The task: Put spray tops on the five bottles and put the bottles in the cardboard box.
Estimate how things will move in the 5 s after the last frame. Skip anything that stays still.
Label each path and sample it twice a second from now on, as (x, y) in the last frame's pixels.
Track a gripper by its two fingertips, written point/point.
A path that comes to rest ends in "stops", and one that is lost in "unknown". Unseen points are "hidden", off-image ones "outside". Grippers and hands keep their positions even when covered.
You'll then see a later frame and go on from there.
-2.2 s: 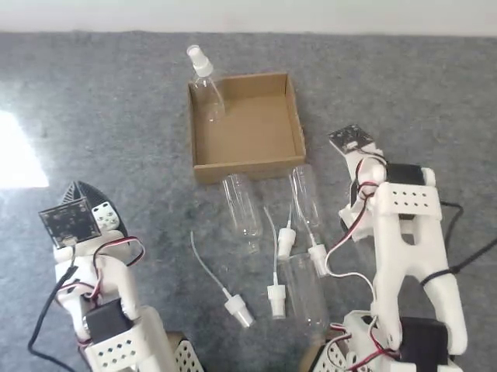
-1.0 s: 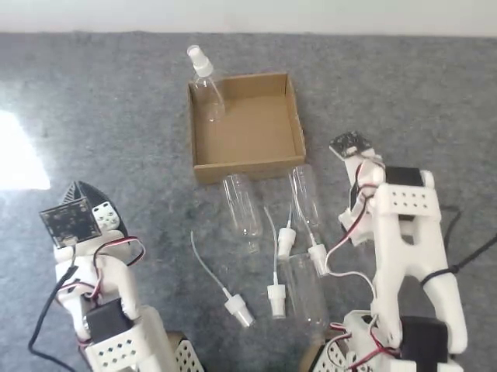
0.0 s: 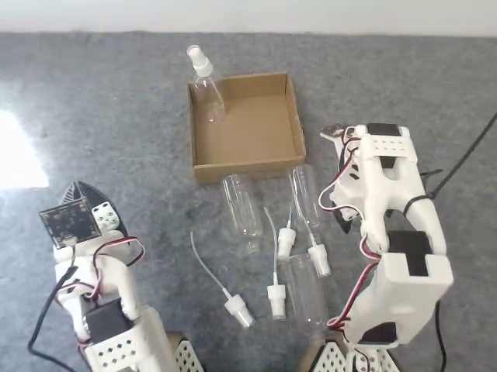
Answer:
clear plastic bottle: (362, 226) (362, 226) (362, 226) (359, 218) (354, 203) (337, 191) (332, 184) (360, 184) (382, 179) (392, 177) (398, 176)
left gripper: (75, 182)/(79, 181) (75, 182)/(79, 181) (75, 182)/(79, 181) (75, 182)/(79, 181) (75, 182)/(79, 181) (75, 182)/(79, 181) (75, 182)/(79, 181) (75, 182)/(79, 181) (113, 183)/(118, 183) (144, 191)/(150, 193) (169, 219)/(171, 227)
right gripper: (347, 232)/(374, 228) (347, 232)/(375, 227) (346, 232)/(376, 227) (343, 227)/(376, 222) (338, 206)/(372, 202) (322, 180)/(357, 175) (315, 167)/(354, 165) (347, 161)/(384, 166) (368, 154)/(404, 164) (379, 151)/(414, 163) (387, 150)/(421, 163)

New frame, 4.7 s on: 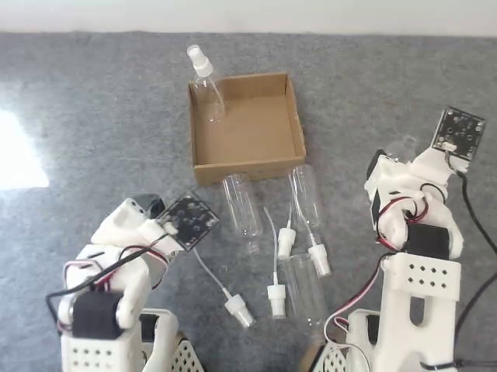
clear plastic bottle: (394, 177) (401, 176) (408, 175) stops
white spray top with tube: (229, 295) (229, 295) (229, 295) (229, 297) (230, 299) (230, 305) (228, 308) (209, 291) (195, 278) (198, 273) (198, 269)
left gripper: (155, 196)/(162, 200) (178, 234)/(178, 245) (200, 271)/(195, 291) (217, 284)/(209, 305) (233, 291)/(223, 312) (239, 298)/(225, 321) (235, 304)/(228, 321) (216, 285)/(210, 304) (203, 269)/(200, 287) (206, 264)/(204, 283) (206, 261)/(205, 281)
right gripper: (381, 150)/(415, 163) (391, 150)/(424, 164) (401, 149)/(432, 165) stops

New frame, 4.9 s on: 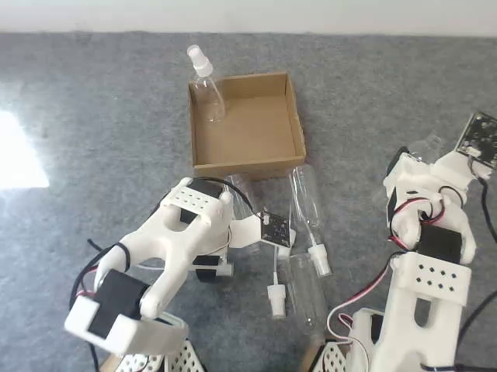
clear plastic bottle: (409, 174) (409, 174) (409, 174) (398, 174) (388, 174) (385, 174) (368, 175) (339, 177) (309, 179) (278, 176) (262, 163)
white spray top with tube: (199, 269) (196, 270) (199, 260) (196, 241) (198, 223) (198, 212) (193, 203) (184, 194) (176, 186) (155, 166) (133, 153)
left gripper: (207, 261)/(206, 281) (204, 262)/(203, 282) (206, 251)/(208, 271) (204, 228)/(213, 246) (204, 212)/(218, 227) (207, 197)/(226, 209) (198, 187)/(221, 194) (182, 181)/(208, 185) (166, 175)/(194, 175) (141, 156)/(171, 154) (113, 148)/(146, 139)
right gripper: (404, 147)/(435, 164) (404, 147)/(435, 164) (404, 147)/(435, 164) (387, 148)/(422, 161) (374, 150)/(410, 160) (371, 150)/(407, 160) (353, 154)/(388, 161) (322, 162)/(358, 162) (290, 170)/(327, 164) (259, 174)/(295, 161) (242, 164)/(277, 149)

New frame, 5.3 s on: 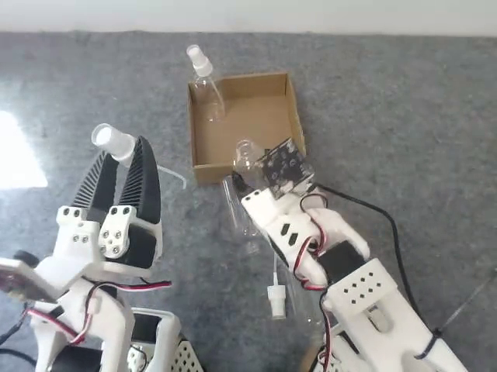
clear plastic bottle: (253, 168) (235, 181) (219, 193) (212, 199) (210, 201) (210, 201) (214, 198) (218, 201) stops
white spray top with tube: (128, 151) (120, 149) (121, 147) (126, 145) (131, 146) (144, 157) (155, 159) (163, 160) (178, 166) (186, 169) (197, 174)
left gripper: (108, 149)/(141, 136) (96, 149)/(131, 134) (98, 146)/(132, 131) (105, 143)/(138, 128) (110, 143)/(143, 129) (123, 154)/(157, 142) (133, 154)/(166, 143) (140, 153)/(172, 144) (157, 153)/(186, 149) (165, 156)/(193, 153) (179, 159)/(207, 159)
right gripper: (233, 171)/(267, 150) (212, 183)/(244, 158) (195, 196)/(223, 168) (187, 204)/(214, 174) (184, 206)/(211, 176) (184, 206)/(211, 176) (188, 202)/(215, 173) (194, 205)/(221, 176) stops

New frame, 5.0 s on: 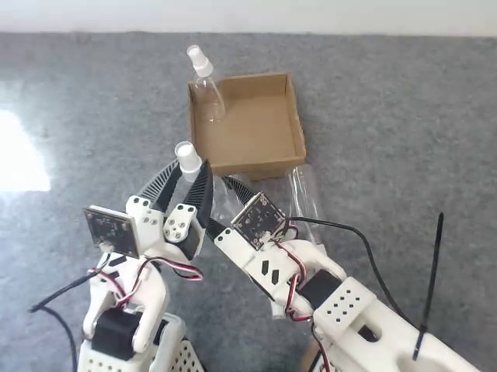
white spray top with tube: (197, 174) (203, 186) (201, 191) (202, 193) (203, 195) stops
left gripper: (179, 159)/(207, 159) (185, 161)/(213, 164) (162, 156)/(191, 157) (170, 156)/(187, 157) (175, 157)/(187, 158) (173, 157)/(186, 158) (150, 154)/(164, 155) (156, 157)/(168, 158) (165, 158)/(176, 159) (163, 156)/(174, 157) (159, 154)/(170, 155)
right gripper: (196, 207)/(222, 177) (196, 207)/(222, 177) (190, 211)/(216, 181) (191, 213)/(217, 183) (193, 215)/(217, 185) stops

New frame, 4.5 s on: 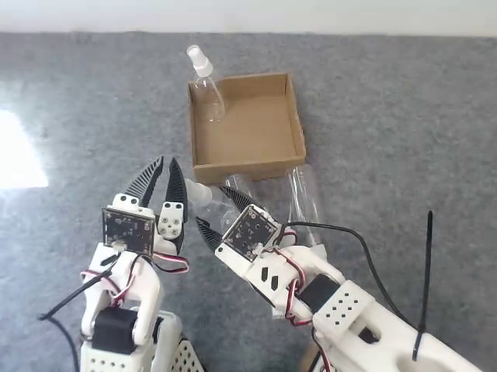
clear plastic bottle: (218, 210) (218, 210) (219, 211) (221, 213) (224, 214) (229, 214) (233, 212) (234, 210) (233, 209) (234, 206) (242, 197)
white spray top with tube: (206, 198) (205, 198) (205, 198) (207, 199) (209, 201) (217, 200) (224, 204) (229, 209) (232, 209) (236, 206) (243, 197)
left gripper: (163, 156)/(174, 157) (159, 154)/(170, 155) (156, 154)/(167, 154) (156, 156)/(167, 156) (155, 158)/(166, 158) (181, 162)/(191, 164) (193, 167)/(202, 171) (187, 171)/(197, 174) (143, 177)/(154, 177) (112, 181)/(122, 179) (113, 181)/(123, 180)
right gripper: (196, 216)/(220, 186) (195, 217)/(219, 187) (195, 217)/(220, 187) (196, 217)/(222, 186) (198, 218)/(223, 186) (201, 217)/(226, 185) (204, 218)/(229, 184) (206, 218)/(231, 184) (211, 217)/(236, 186) (216, 214)/(243, 186) (224, 208)/(255, 179)

